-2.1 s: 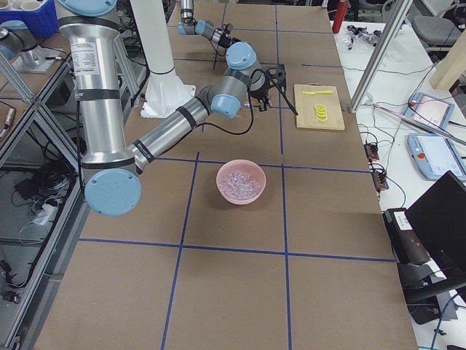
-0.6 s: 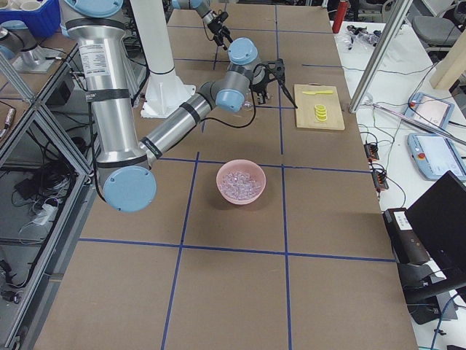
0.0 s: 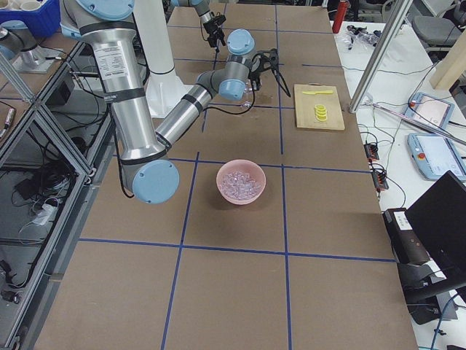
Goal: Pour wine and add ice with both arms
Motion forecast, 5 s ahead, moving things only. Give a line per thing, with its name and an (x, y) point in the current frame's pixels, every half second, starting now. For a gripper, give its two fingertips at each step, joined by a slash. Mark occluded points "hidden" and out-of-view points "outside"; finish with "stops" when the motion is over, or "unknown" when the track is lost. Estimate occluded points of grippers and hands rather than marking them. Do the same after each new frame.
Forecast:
robot's left gripper: (224, 45)/(218, 52) (216, 42)/(210, 49) (216, 36)/(209, 43) (223, 29)/(215, 36) (228, 23)/(221, 30) (232, 15)/(224, 23) (233, 12)/(225, 20) (236, 8)/(228, 16) (242, 3)/(233, 12) outside/(251, 2) outside
robot's right gripper: (259, 81)/(259, 86) (254, 77)/(255, 81) (253, 72)/(253, 77) (250, 69)/(251, 73) (249, 67)/(249, 71) (250, 66)/(251, 70) (250, 68)/(251, 71) (250, 65)/(251, 73) (248, 57)/(249, 73) (252, 61)/(252, 77) (260, 80)/(261, 95)

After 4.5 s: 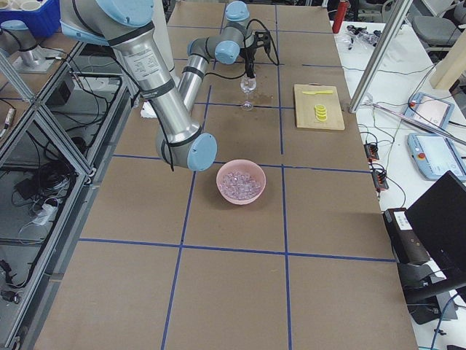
robot's left gripper: outside/(250, 2) outside outside outside outside outside stops
robot's right gripper: (252, 60)/(252, 77) (260, 79)/(261, 95) (267, 113)/(271, 129) (279, 156)/(287, 174) (284, 193)/(293, 215) (275, 207)/(283, 231) (264, 219)/(267, 245) (261, 226)/(263, 252) (263, 229)/(266, 256) stops

